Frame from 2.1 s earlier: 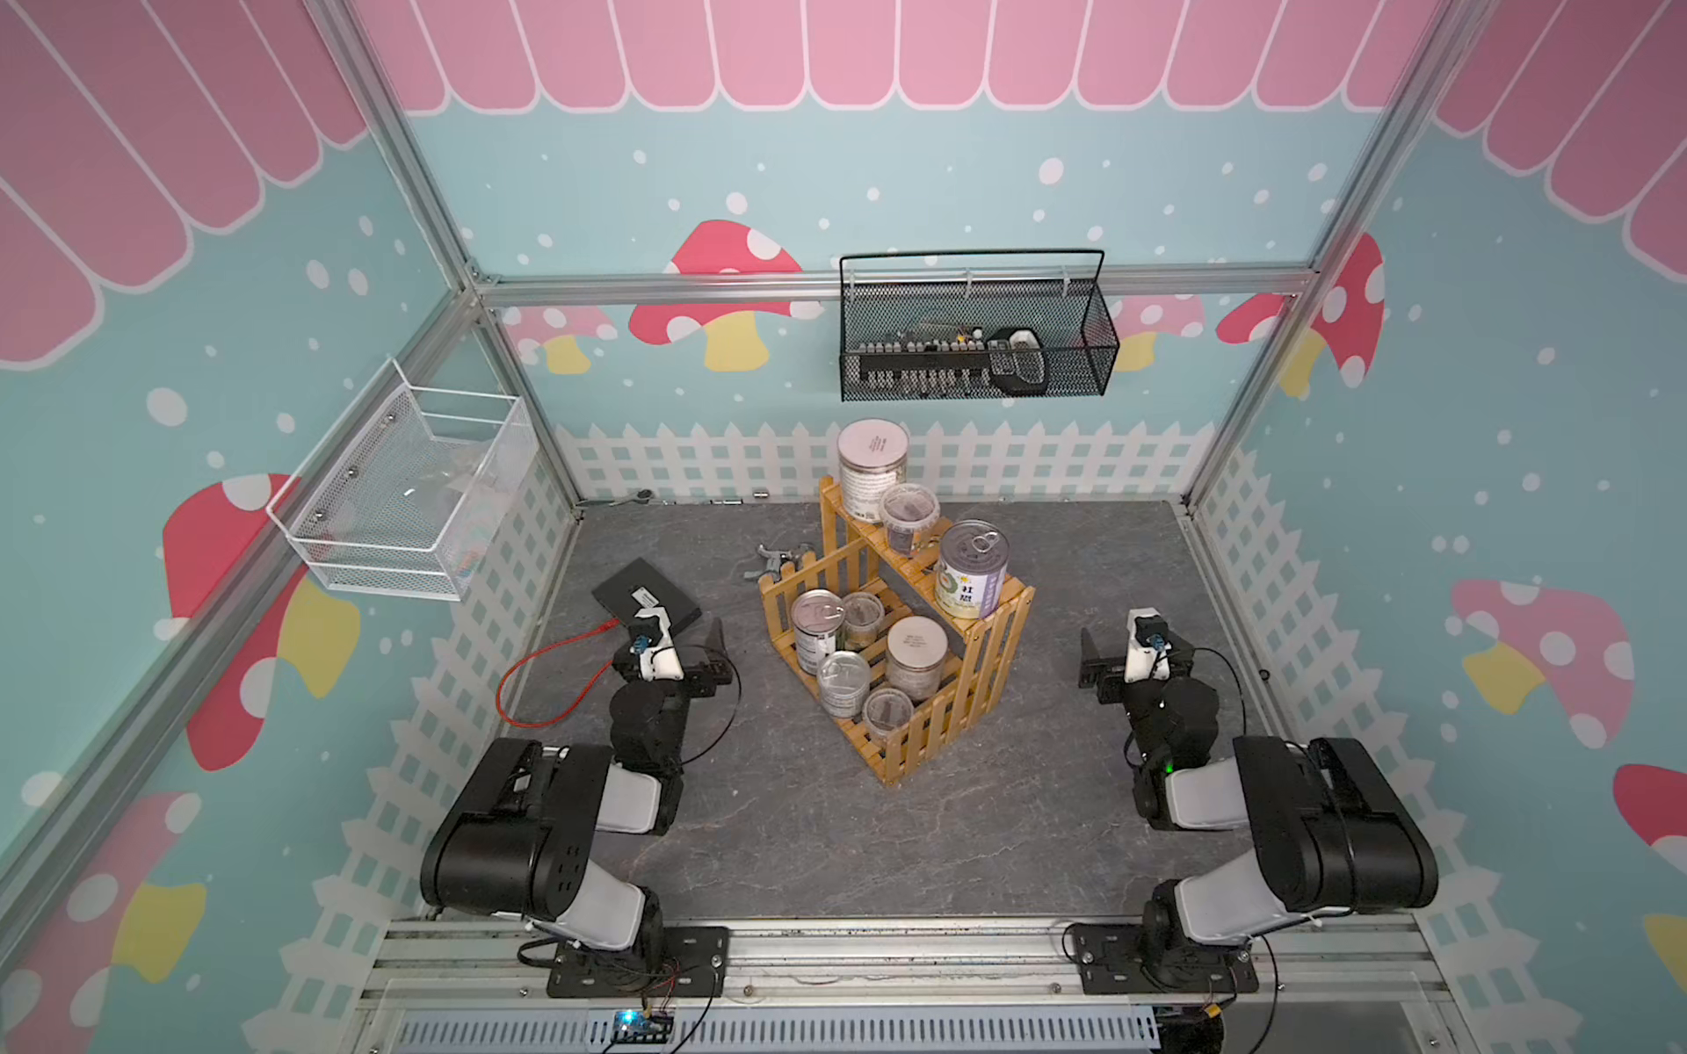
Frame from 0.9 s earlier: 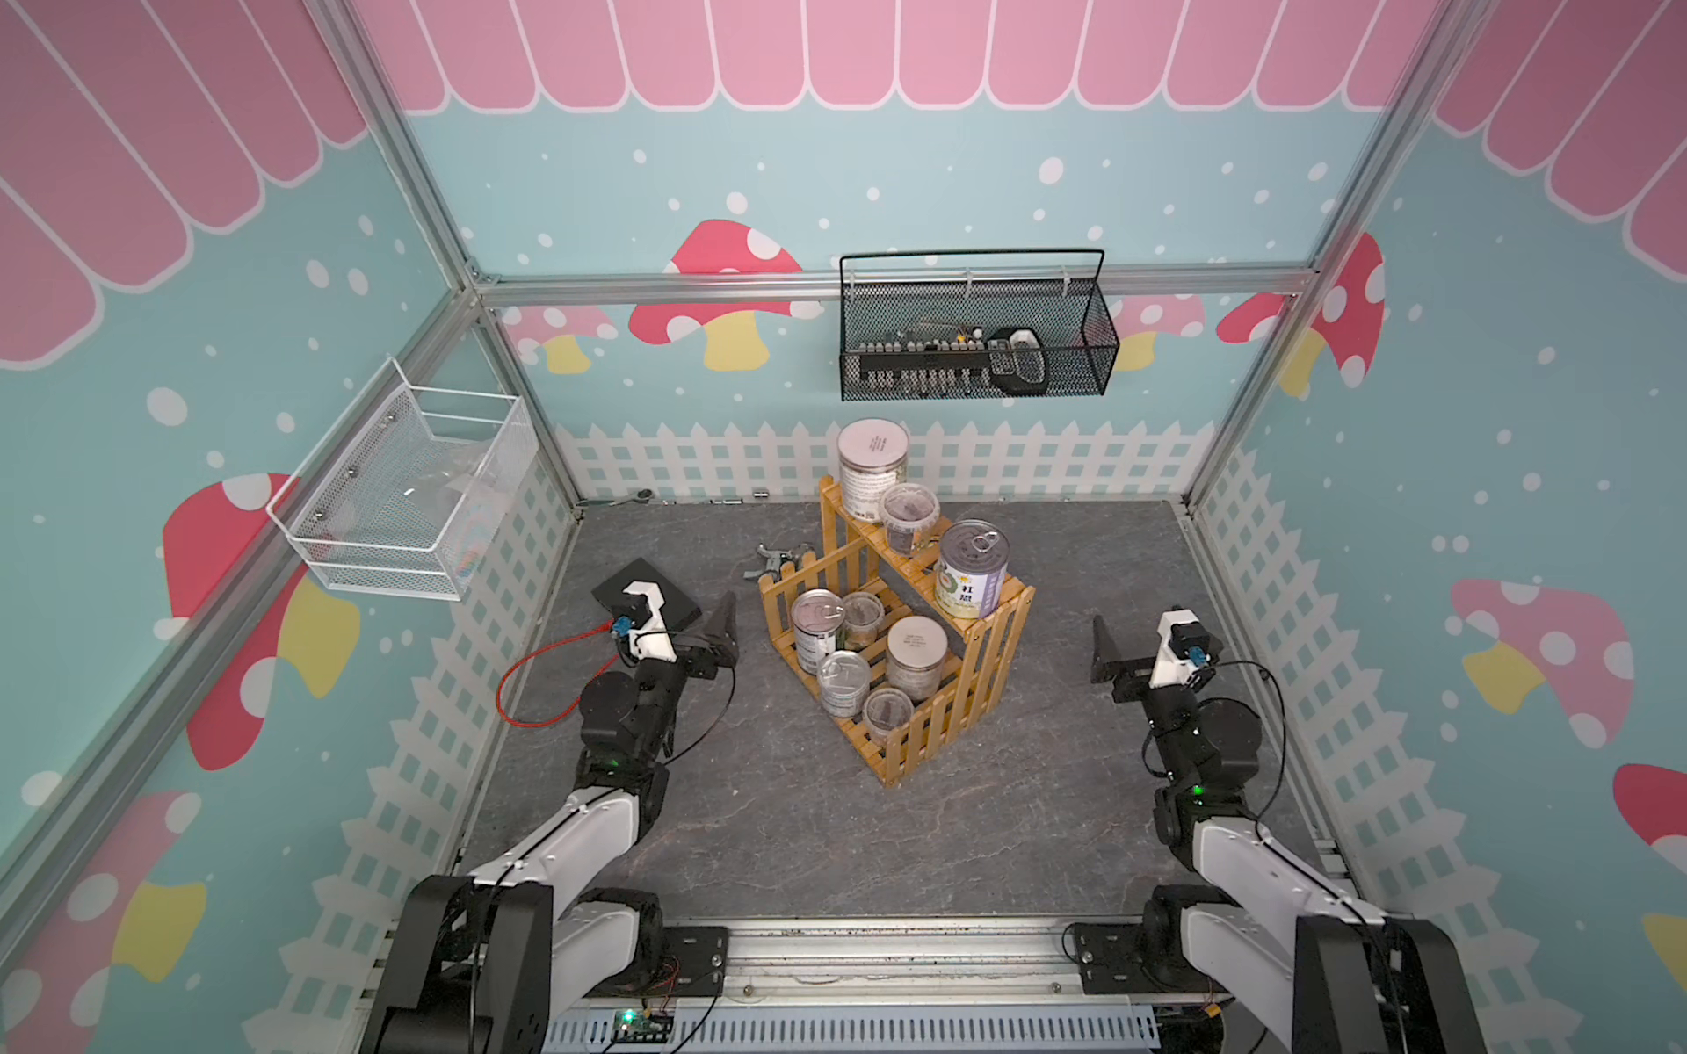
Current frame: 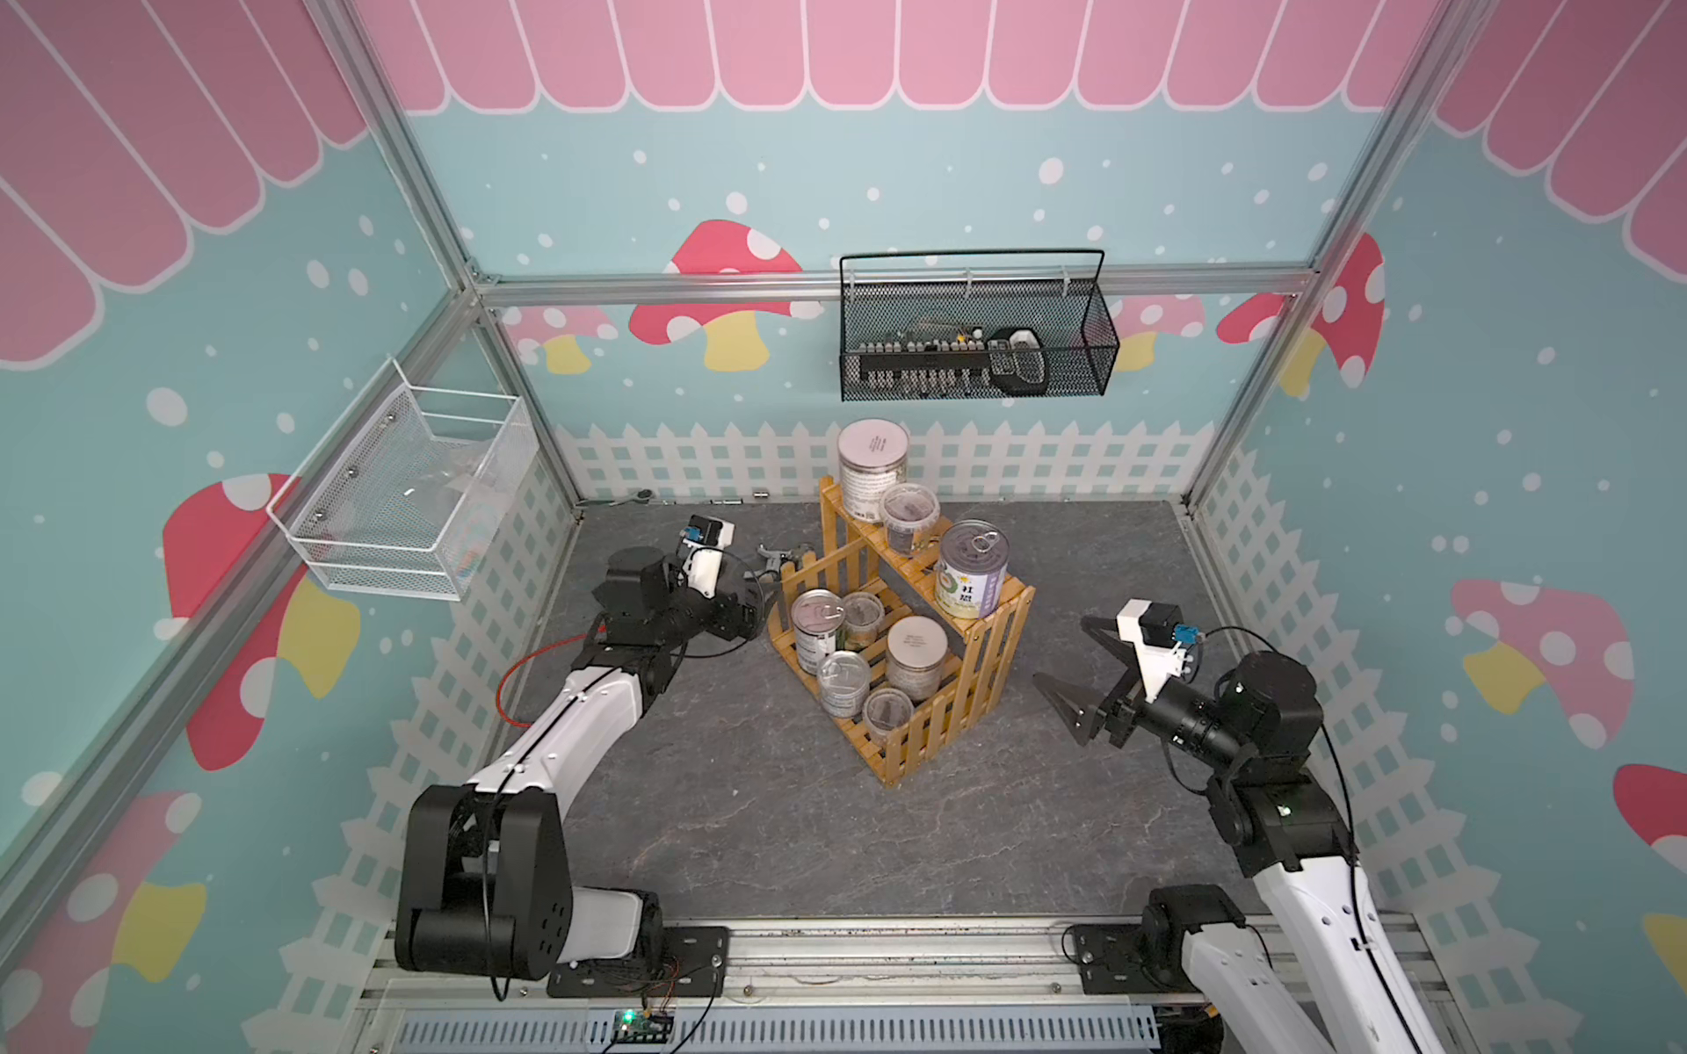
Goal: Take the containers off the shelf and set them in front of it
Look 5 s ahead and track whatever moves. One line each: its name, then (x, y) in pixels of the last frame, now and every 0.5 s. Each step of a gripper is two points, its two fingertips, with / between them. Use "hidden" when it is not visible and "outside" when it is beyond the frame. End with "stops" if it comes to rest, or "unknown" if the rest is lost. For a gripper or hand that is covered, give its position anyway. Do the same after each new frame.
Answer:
wooden two-tier shelf: (896, 627) (896, 627) (896, 627) (902, 626) (931, 622) (931, 629) (931, 637) (926, 637) (913, 626) (903, 609) (905, 597)
large white can: (873, 469) (873, 469) (873, 469) (876, 469) (891, 472) (885, 481) (878, 491) (865, 496) (845, 496) (833, 489) (838, 478)
purple-labelled can: (970, 569) (970, 569) (970, 569) (978, 566) (1017, 551) (1021, 550) (1024, 549) (1019, 541) (1002, 521) (987, 499) (990, 485)
tall silver-top can: (817, 630) (817, 630) (817, 630) (822, 632) (846, 643) (849, 657) (853, 671) (852, 679) (849, 681) (850, 671) (854, 658)
short silver can: (843, 682) (843, 682) (843, 682) (851, 683) (886, 688) (893, 698) (901, 710) (902, 712) (902, 704) (904, 689) (909, 676)
white-lidded jar: (915, 656) (915, 656) (915, 656) (920, 654) (949, 646) (950, 650) (951, 654) (947, 652) (935, 639) (927, 621) (929, 609)
small tub with reddish contents: (886, 714) (886, 714) (886, 714) (894, 714) (938, 711) (948, 716) (958, 720) (962, 717) (961, 701) (959, 679) (962, 664)
robot's left gripper: (727, 566)/(779, 587) (749, 570)/(786, 590) (765, 576)/(784, 588) (776, 582)/(783, 587) (796, 605)/(803, 609) (799, 637)/(806, 639) (795, 650)/(803, 651) (792, 658)/(799, 659) (791, 670)/(799, 671) (794, 666)/(802, 667) (801, 653)/(810, 653)
robot's right gripper: (1036, 674)/(1081, 623) (1036, 684)/(1077, 627) (1032, 682)/(1074, 627) (1030, 678)/(1073, 625) (1028, 681)/(1072, 639) (1014, 699)/(1067, 676) (981, 720)/(1029, 713) (997, 710)/(1015, 712) (1000, 691)/(1014, 692) (1000, 655)/(1010, 654) (1004, 641)/(1014, 640)

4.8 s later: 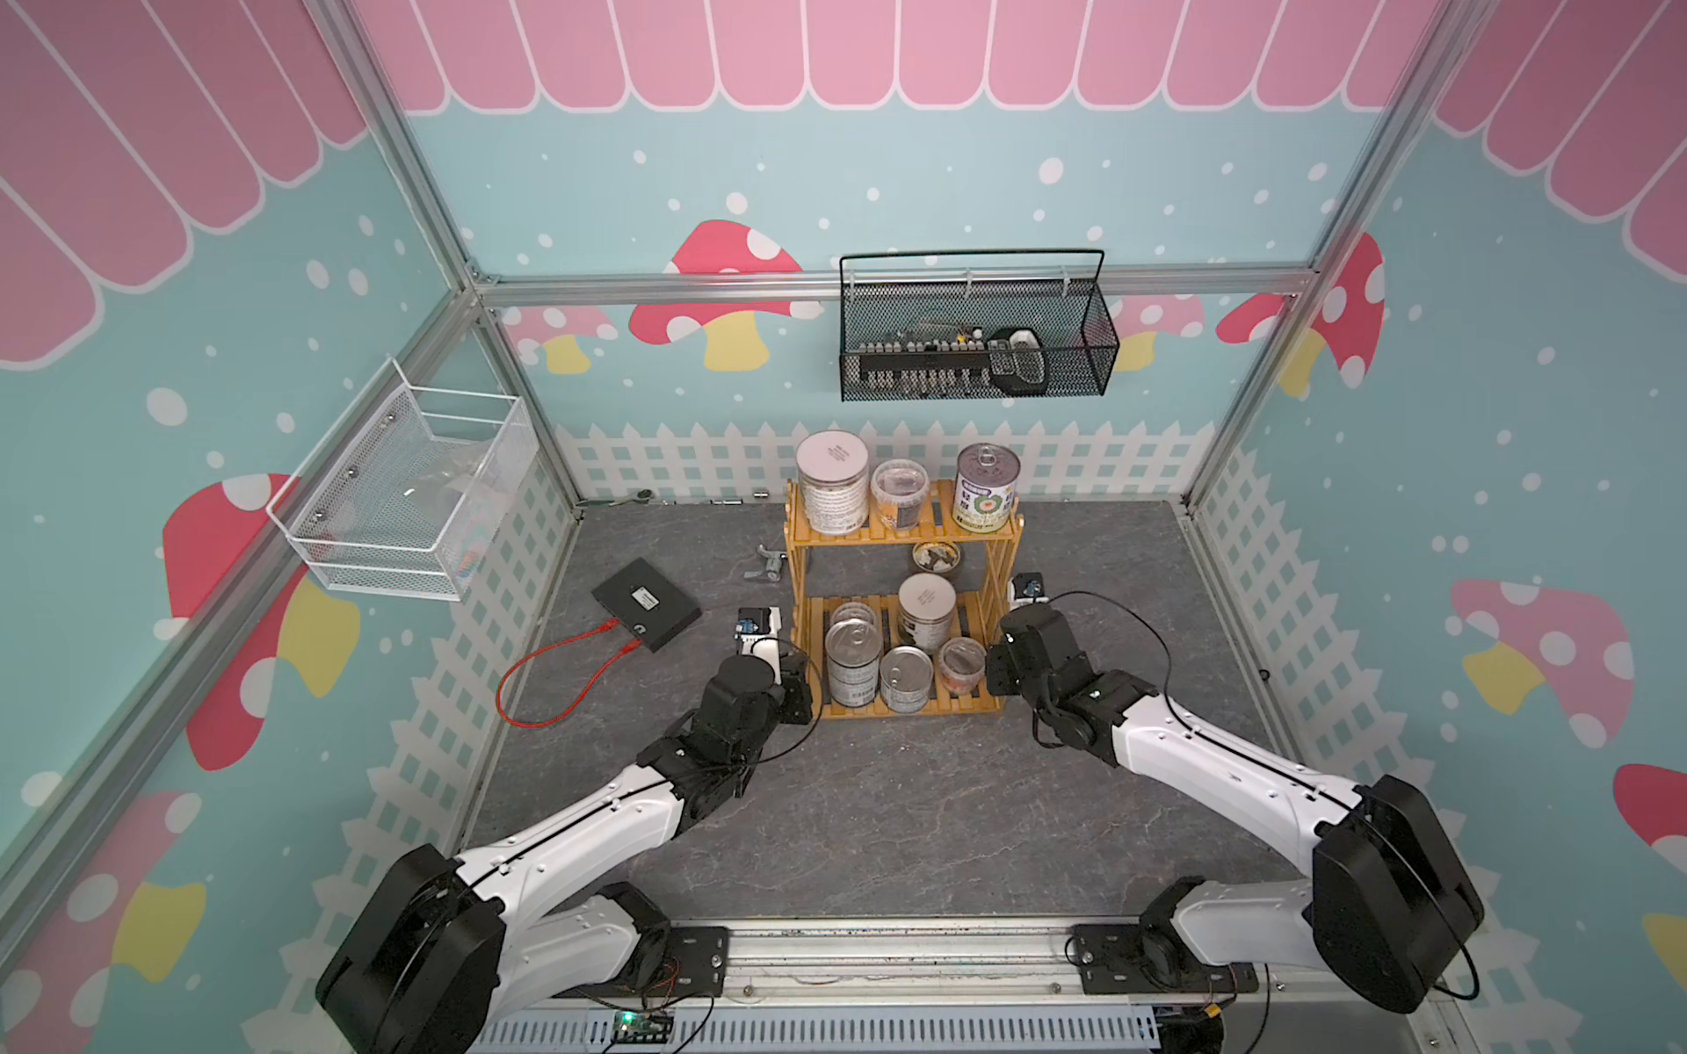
large white can: (833, 482) (845, 473) (848, 470) (849, 469) (849, 469) (849, 469) (849, 469) (851, 469) (845, 473) (847, 580) (850, 715)
robot's left gripper: (798, 658)/(806, 658) (806, 646)/(815, 647) (806, 640)/(819, 641) (796, 628)/(831, 632) (775, 552)/(842, 580) (793, 461)/(852, 498) (815, 439)/(869, 474) (833, 435)/(880, 470) (834, 435)/(875, 468) (828, 524)/(875, 566) (836, 702)/(884, 736)
robot's right gripper: (1001, 644)/(1011, 643) (1007, 637)/(1017, 637) (1001, 635)/(1019, 634) (989, 617)/(1031, 611) (975, 611)/(1041, 580) (994, 576)/(1054, 528) (1007, 561)/(1063, 514) (1008, 560)/(1063, 513) (1007, 559)/(1061, 510) (989, 604)/(1026, 545) (983, 670)/(1008, 609)

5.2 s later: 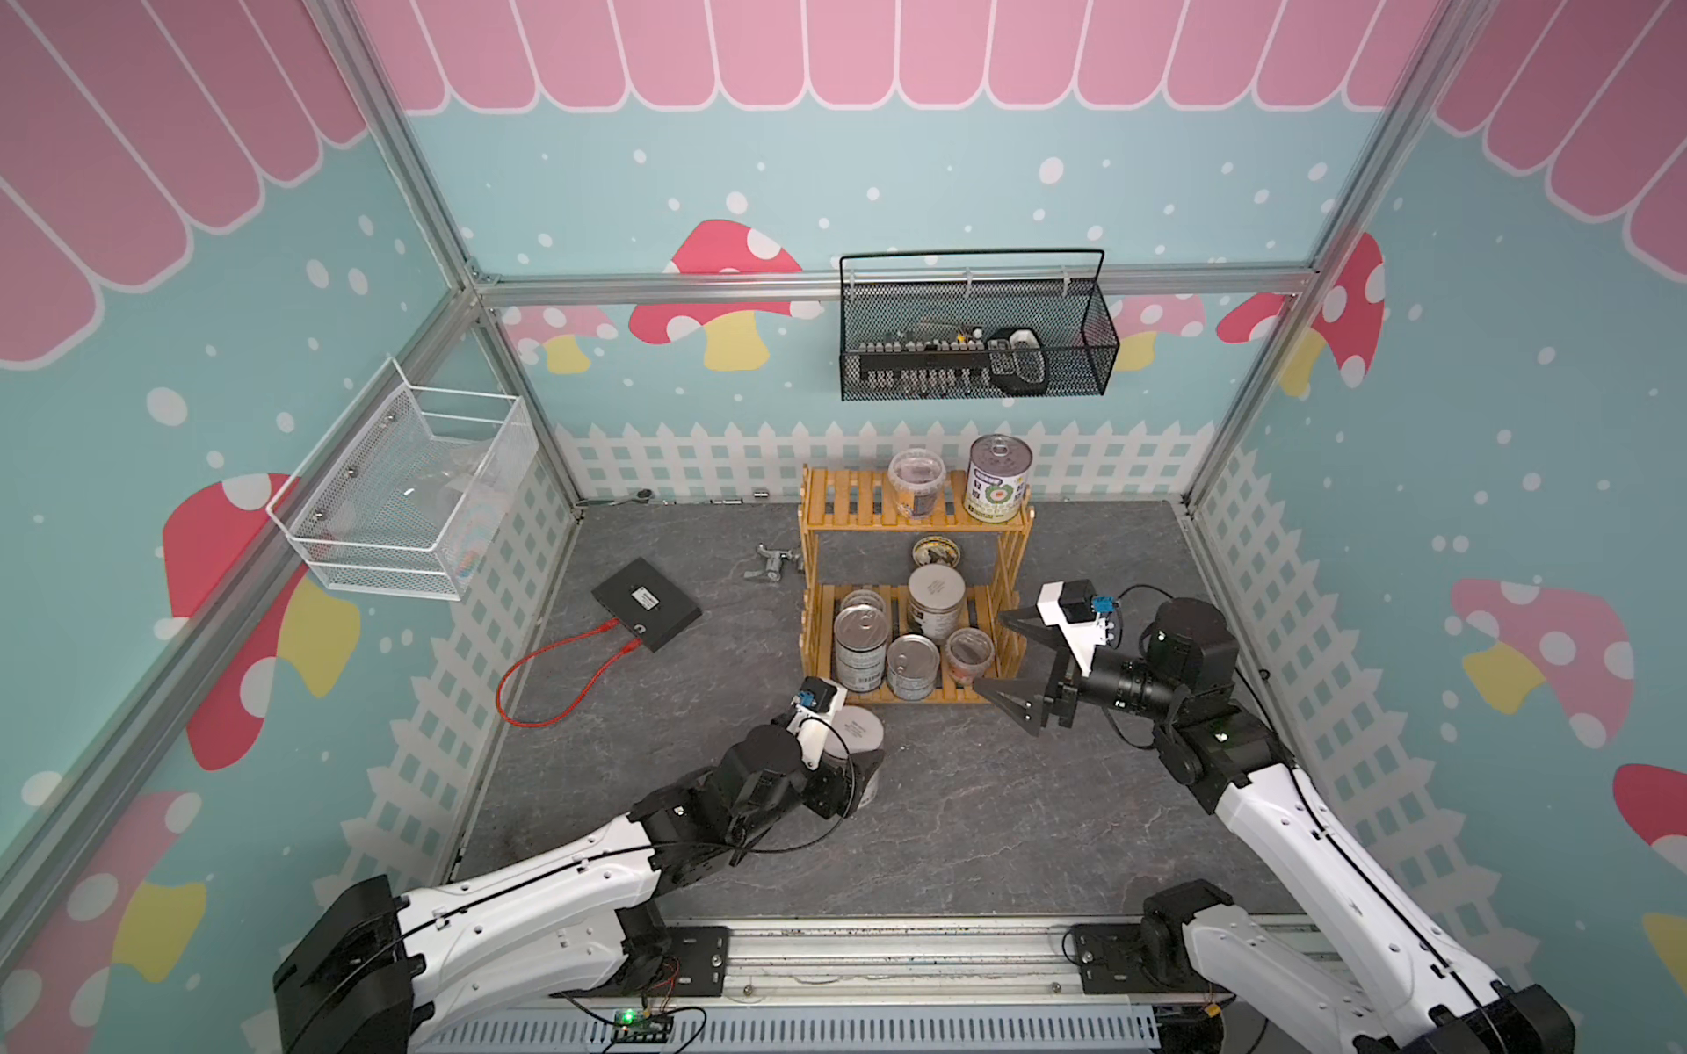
large white can: (849, 756) (804, 746) (778, 733) stops
robot's left gripper: (829, 724)/(879, 754) (781, 725)/(835, 738) (751, 719)/(808, 721) (745, 721)/(802, 720) (733, 719)/(799, 715) (732, 686)/(803, 684) (812, 569)/(887, 601) (874, 457)/(942, 493) (892, 450)/(956, 483) (903, 456)/(950, 481) (902, 476)/(950, 506)
robot's right gripper: (975, 681)/(998, 620) (967, 684)/(994, 622) (967, 682)/(995, 620) (969, 685)/(1000, 622) (971, 683)/(1002, 619) (973, 668)/(1007, 605) (988, 633)/(1037, 577) (1003, 619)/(1058, 567) stops

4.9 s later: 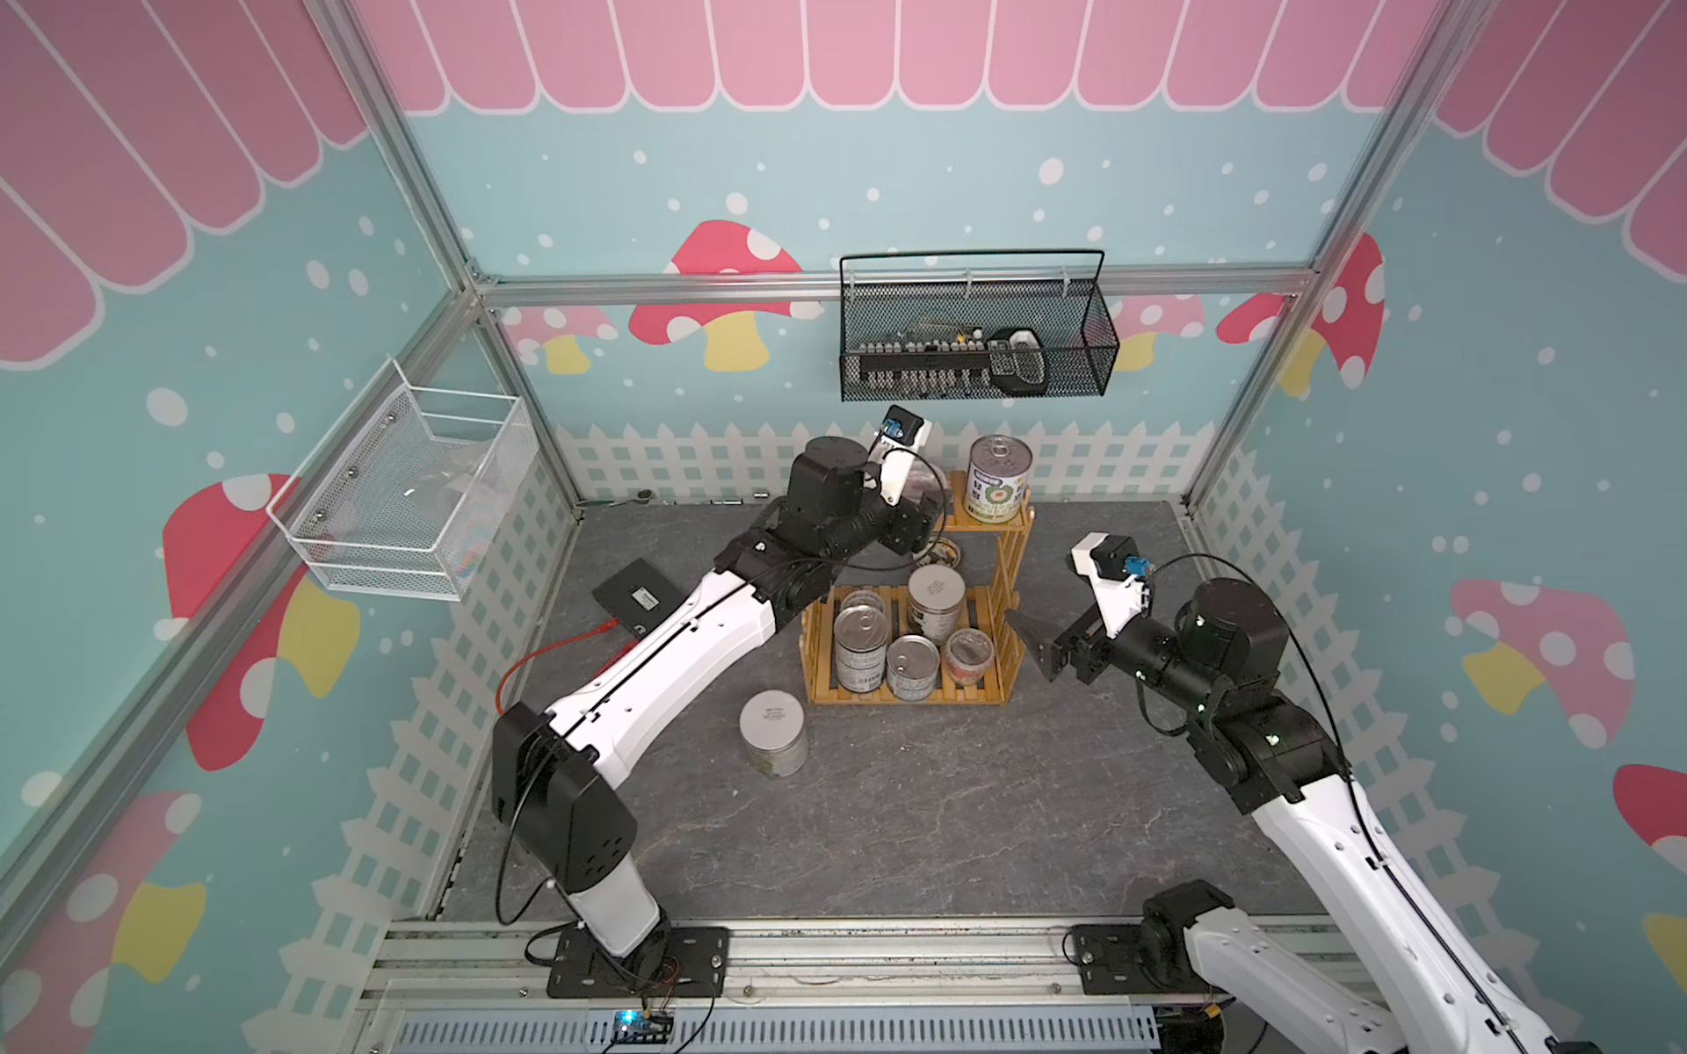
clear plastic tub: (917, 487) (908, 633) (879, 747) stops
robot's left gripper: (901, 467)/(949, 495) (895, 635)/(943, 669) (854, 733)/(902, 750) (860, 731)/(907, 741) (852, 720)/(902, 729) (843, 716)/(906, 727) (834, 688)/(907, 703) (823, 585)/(889, 615) (817, 570)/(874, 607) stops
robot's right gripper: (1008, 612)/(1065, 562) (1004, 612)/(1060, 562) (1001, 612)/(1056, 562) (1000, 616)/(1054, 566) (1000, 617)/(1054, 567) (1000, 616)/(1055, 565) (1004, 571)/(1065, 523) (995, 485)/(1058, 441) (972, 490)/(1027, 450) (972, 471)/(1015, 439) (972, 488)/(1008, 450)

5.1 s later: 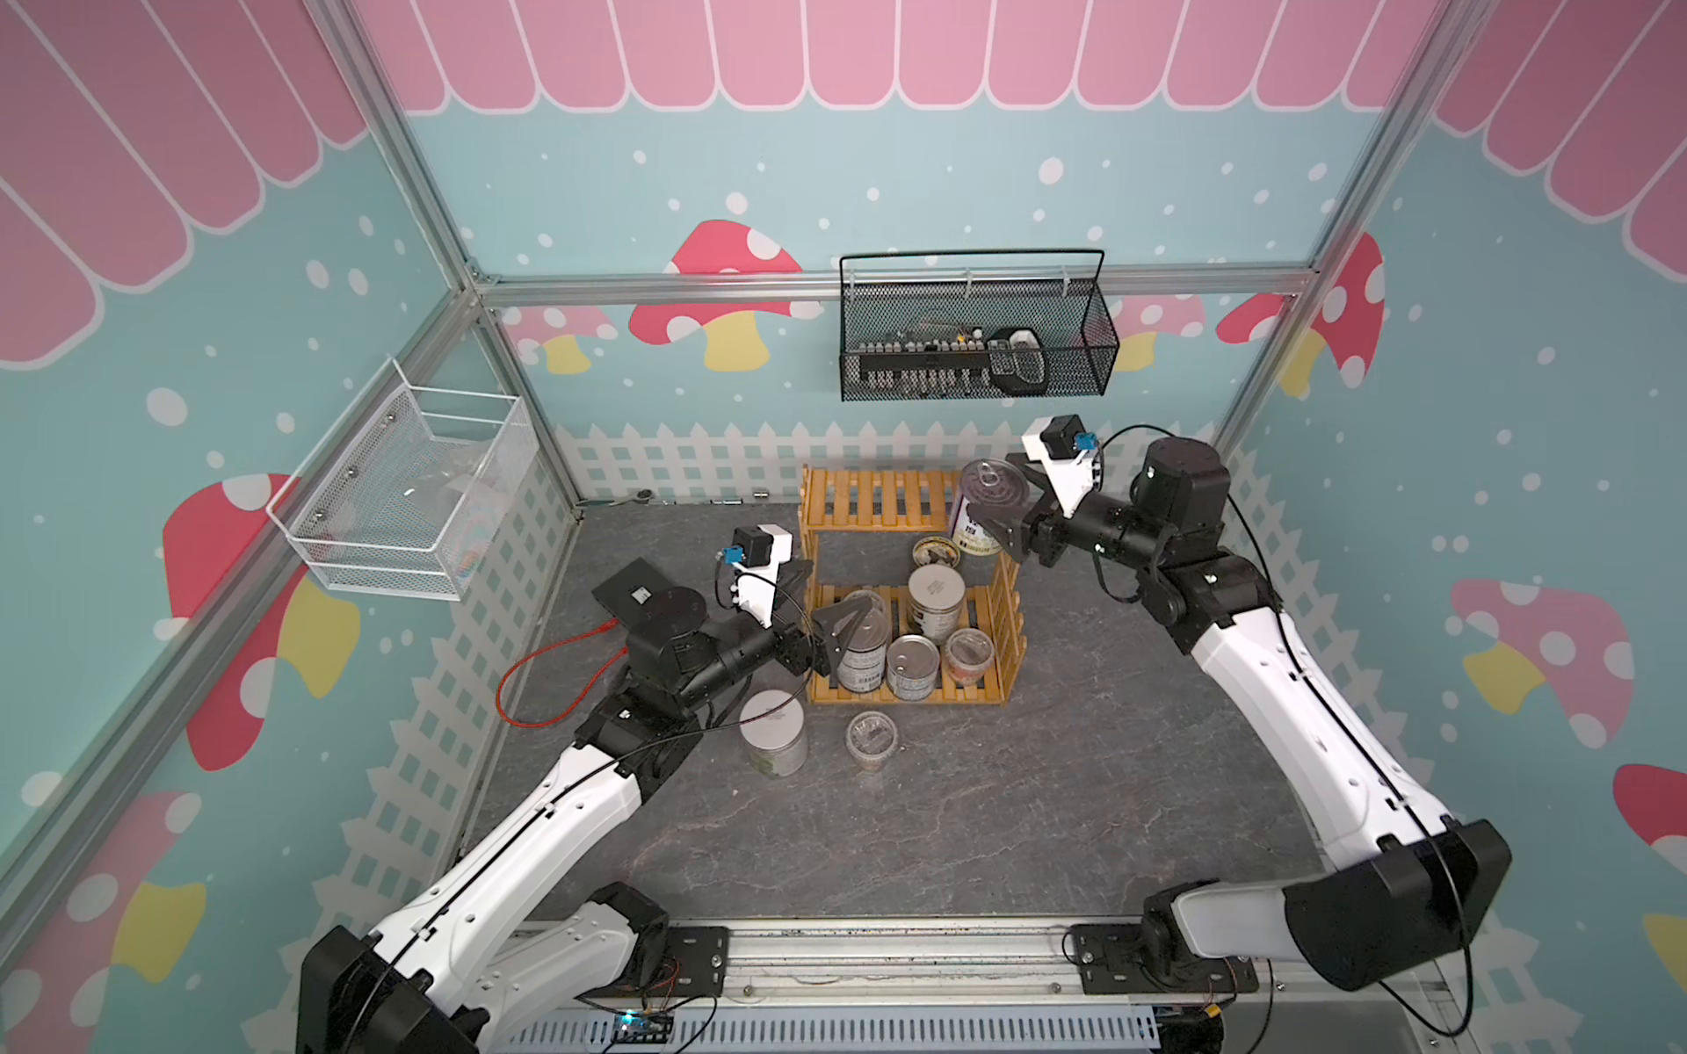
purple-labelled can: (986, 506) (948, 684) (948, 757) (952, 744) stops
tall silver-top can: (859, 648) (859, 648) (859, 648) (859, 648) (859, 648) (859, 648) (859, 648) (859, 648) (858, 648) (861, 648) (901, 677)
robot's left gripper: (815, 567)/(869, 603) (808, 565)/(860, 599) (808, 583)/(860, 614) (808, 585)/(859, 616) (808, 588)/(860, 619) (808, 593)/(860, 624) (793, 593)/(845, 622) stops
robot's right gripper: (970, 507)/(1005, 465) (929, 707)/(953, 656) (929, 768)/(958, 723) (933, 746)/(969, 707) (929, 740)/(976, 697) (927, 721)/(978, 673) (872, 673)/(920, 620) (844, 662)/(888, 617) (840, 644)/(881, 608) (842, 650)/(873, 615) (862, 672)/(893, 620)

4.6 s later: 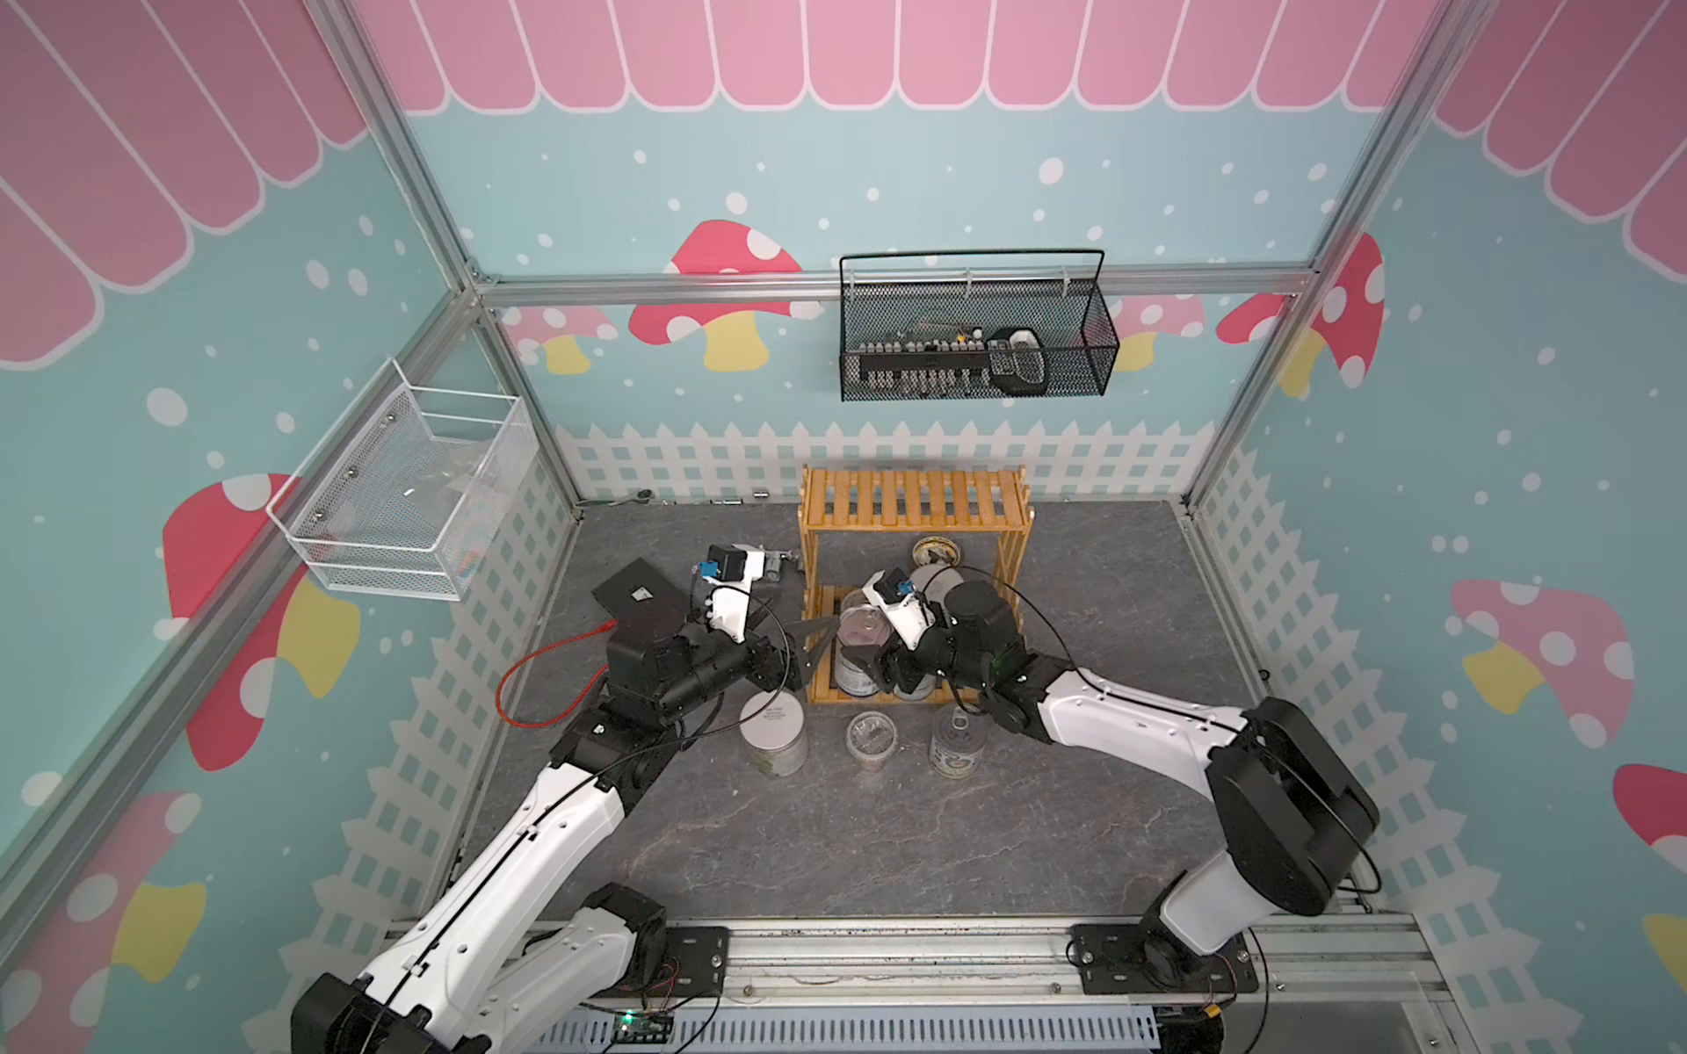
tall silver-top can: (862, 648) (911, 684) (982, 705) (1041, 719) stops
robot's left gripper: (783, 595)/(837, 623) (783, 596)/(837, 622) (790, 599)/(842, 625) (794, 598)/(844, 626) (795, 598)/(845, 626) (796, 599)/(846, 626) (802, 602)/(851, 631) (875, 652)/(928, 690) (885, 650)/(942, 681) stops
robot's right gripper: (845, 649)/(875, 611) (872, 684)/(903, 631) (973, 701)/(1021, 664) (1017, 712)/(1072, 697) (1035, 708)/(1090, 706) (1027, 703)/(1094, 703) (1024, 679)/(1097, 675) (981, 669)/(1044, 632) (992, 675)/(1053, 637) stops

